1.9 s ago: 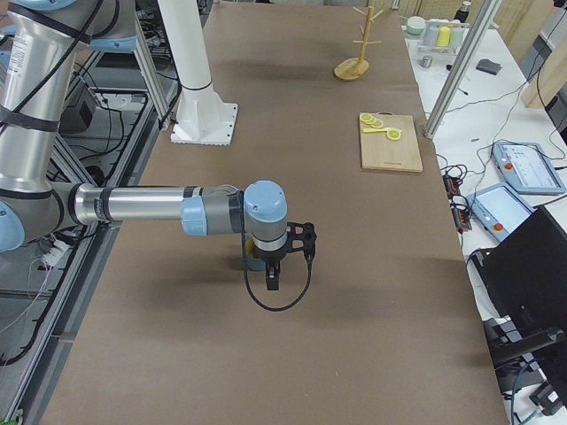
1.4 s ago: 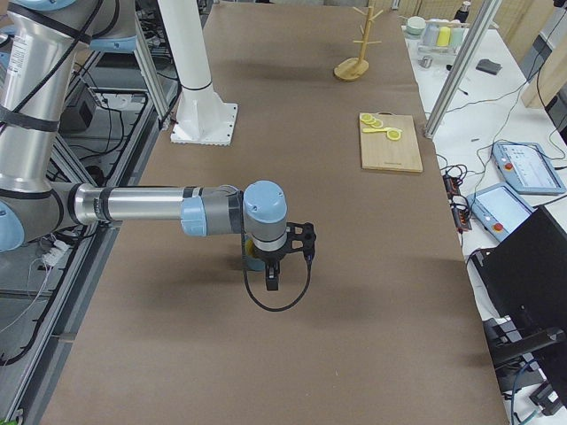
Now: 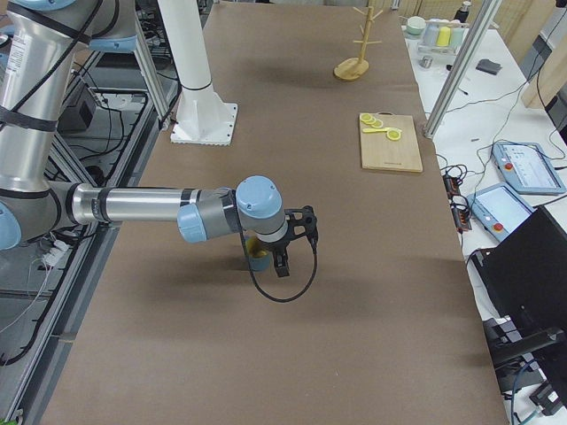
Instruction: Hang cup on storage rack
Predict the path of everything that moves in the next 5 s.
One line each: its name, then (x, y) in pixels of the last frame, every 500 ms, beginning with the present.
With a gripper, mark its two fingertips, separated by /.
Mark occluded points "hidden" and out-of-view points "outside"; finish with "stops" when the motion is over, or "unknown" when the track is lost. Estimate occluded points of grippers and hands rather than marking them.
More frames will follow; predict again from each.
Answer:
blue cup with yellow interior: (257, 253) (257, 253) (257, 253) (257, 253) (257, 253) (257, 253) (257, 253) (257, 253) (261, 255) (265, 255) (287, 222)
robot's right gripper: (282, 240)/(286, 270) (274, 244)/(277, 274) (268, 242)/(270, 271) (261, 245)/(262, 270) (259, 250)/(261, 272) (261, 256)/(265, 268) (265, 253)/(270, 264) (265, 257)/(269, 263) (268, 260)/(269, 262) (274, 260)/(275, 261) (299, 242)/(299, 243)

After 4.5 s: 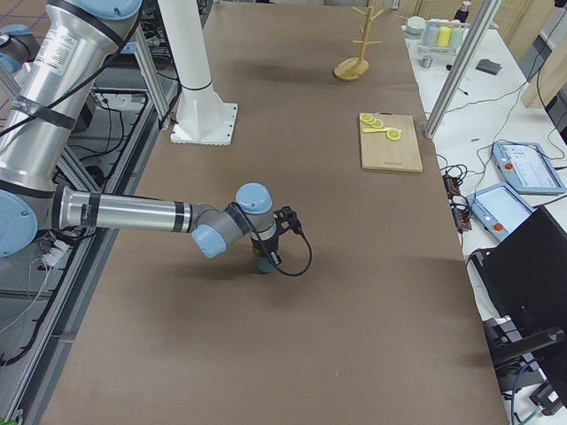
blue cup with yellow interior: (265, 256) (287, 222) (308, 189) (330, 156) (322, 138) (315, 122) (316, 117) (315, 117) stops
robot's right gripper: (273, 260)/(274, 261) (298, 243)/(298, 244) (329, 202)/(329, 204) (331, 161)/(331, 162) (322, 140)/(321, 141) (312, 124)/(312, 125) (312, 118)/(311, 119) (308, 119)/(307, 119) (306, 119)/(305, 119) (310, 113)/(303, 118) (320, 105)/(309, 118)

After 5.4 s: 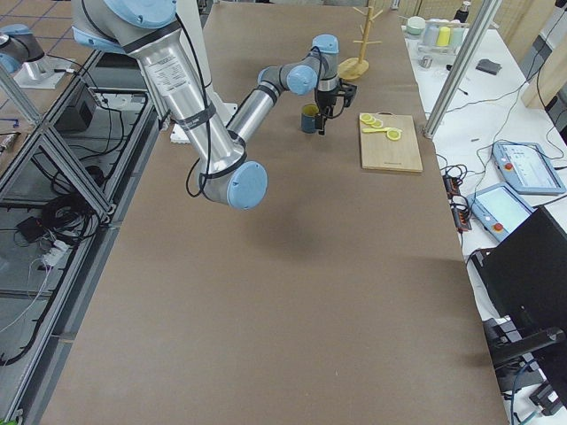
robot's left gripper: outside/(324, 4) (332, 16)/(321, 21) (334, 41)/(322, 45) (334, 71)/(321, 76) (324, 96)/(311, 101) (321, 106)/(310, 111) (321, 113)/(314, 117) stops
robot's right gripper: (331, 124)/(324, 139) (339, 162)/(337, 181) (325, 214)/(327, 238) (296, 259)/(296, 287) (283, 269)/(282, 299) stops

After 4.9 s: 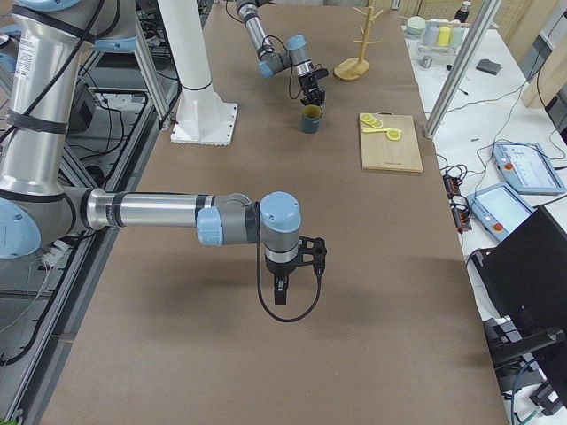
blue cup with yellow interior: (311, 119) (318, 109) (325, 100) (332, 91) (349, 68) (356, 55) (357, 41) (368, 29) (375, 22) stops
robot's left gripper: (321, 117)/(318, 118) (321, 115)/(321, 115) (328, 106)/(327, 106) (332, 98)/(332, 97) (340, 86)/(340, 85) (349, 72)/(349, 71) (348, 57)/(348, 56) (361, 44)/(362, 43) (368, 37)/(369, 37) stops

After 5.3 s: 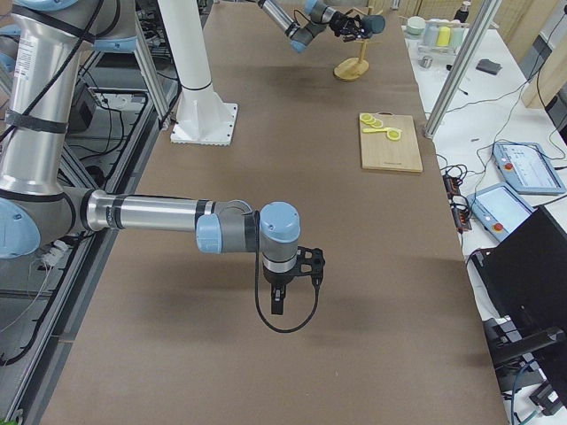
robot's left gripper: (368, 40)/(368, 39) (367, 40)/(368, 40) (364, 44)/(368, 37) (356, 48)/(367, 31) (348, 43)/(359, 25) (346, 38)/(356, 19) (339, 34)/(346, 14) (338, 38)/(335, 22) (342, 39)/(333, 36) (345, 32)/(334, 38) (349, 20)/(339, 30)

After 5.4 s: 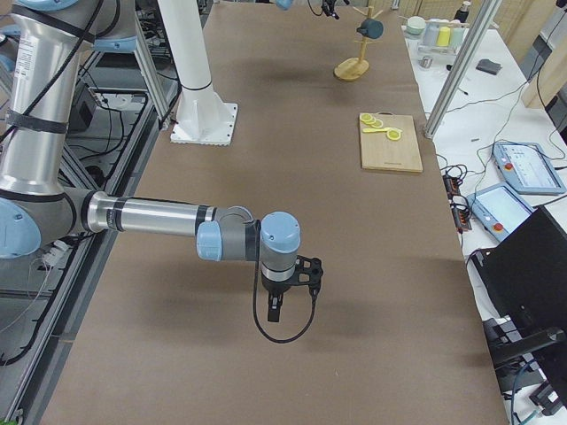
robot's left gripper: (350, 8)/(340, 21) outside/(334, 12) outside/(323, 6) outside/(313, 2) outside/(310, 1) stops
robot's right gripper: (278, 286)/(275, 317) (277, 288)/(273, 319) (276, 289)/(273, 319) (276, 291)/(272, 321) (278, 301)/(275, 333) (282, 299)/(280, 331) (283, 291)/(283, 322) stops

